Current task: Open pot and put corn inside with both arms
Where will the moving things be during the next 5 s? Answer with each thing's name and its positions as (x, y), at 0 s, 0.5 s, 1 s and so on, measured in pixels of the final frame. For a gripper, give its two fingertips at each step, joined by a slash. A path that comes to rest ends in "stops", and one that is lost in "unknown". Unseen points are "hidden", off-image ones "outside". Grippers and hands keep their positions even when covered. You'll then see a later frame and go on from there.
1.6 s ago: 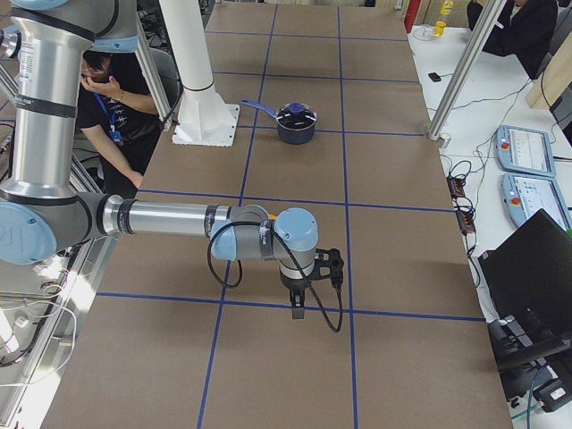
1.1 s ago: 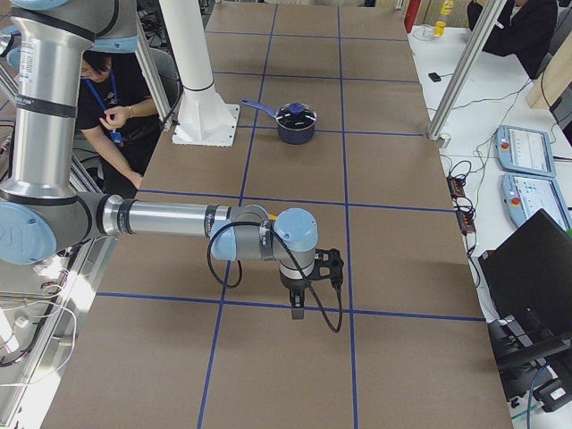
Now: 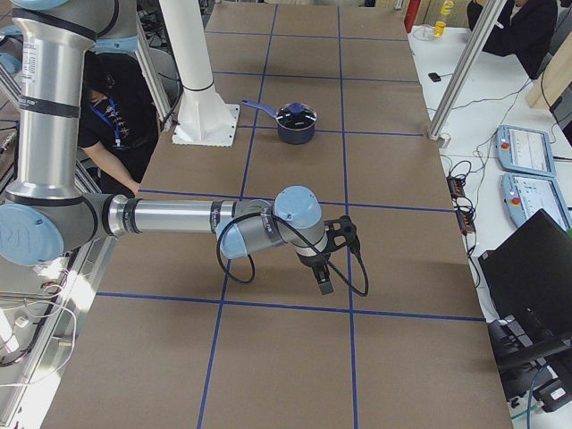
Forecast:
robot's left gripper: outside outside/(317, 2) (328, 22)/(321, 26) (323, 58)/(317, 64) (305, 83)/(302, 93) (302, 99)/(300, 111) (297, 104)/(294, 116) (294, 105)/(291, 118) stops
robot's right gripper: (317, 258)/(327, 287) (321, 245)/(332, 274) (323, 223)/(331, 250) (324, 218)/(332, 244) (324, 218)/(332, 245) (325, 220)/(333, 246) (326, 222)/(334, 249) stops

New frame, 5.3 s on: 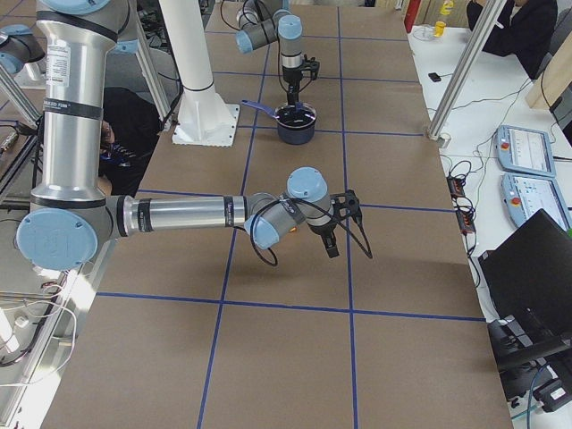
glass lid with blue knob: (295, 114) (302, 90) (309, 66) (311, 57) stops
robot's left gripper: (292, 106)/(290, 114) (296, 89)/(292, 96) (308, 61)/(302, 67) (307, 46)/(300, 51) (308, 53)/(300, 57) (309, 56)/(301, 60) (314, 48)/(304, 53) (321, 17)/(316, 23) outside/(312, 5) stops
robot's right gripper: (326, 225)/(334, 251) (326, 225)/(334, 251) (326, 226)/(334, 252) (325, 226)/(333, 252) (325, 227)/(333, 253) (325, 227)/(333, 253) (325, 227)/(333, 253) (326, 226)/(333, 252) (325, 217)/(331, 243) (306, 214)/(307, 238) (284, 213)/(282, 235)

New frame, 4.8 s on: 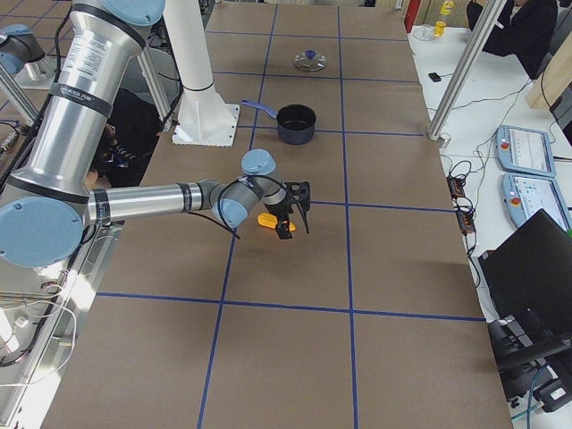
yellow corn cob: (276, 223) (276, 223) (277, 219) (279, 212) (297, 177) (303, 148) (302, 124) (297, 127) stops
robot's right gripper: (291, 214)/(290, 237) (278, 213)/(275, 233) (277, 215)/(275, 230) (280, 209)/(279, 217) (298, 176)/(298, 183) (313, 129)/(312, 135) (305, 115)/(304, 121) (301, 107)/(299, 121) (329, 114)/(328, 130) (351, 148)/(356, 166) (345, 190)/(351, 213)

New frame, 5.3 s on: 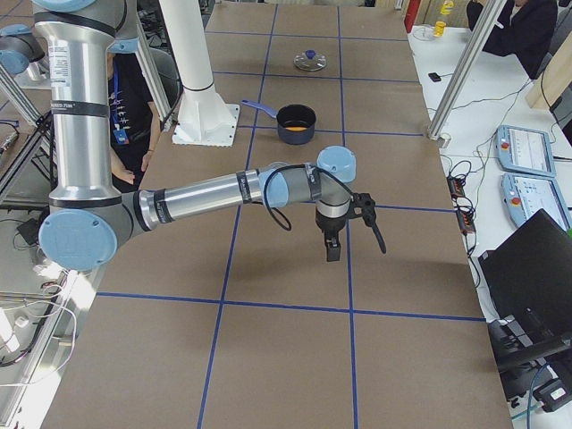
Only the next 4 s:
robot's right gripper: (325, 232)/(331, 258) (300, 265)/(300, 294) (298, 270)/(297, 299) stops

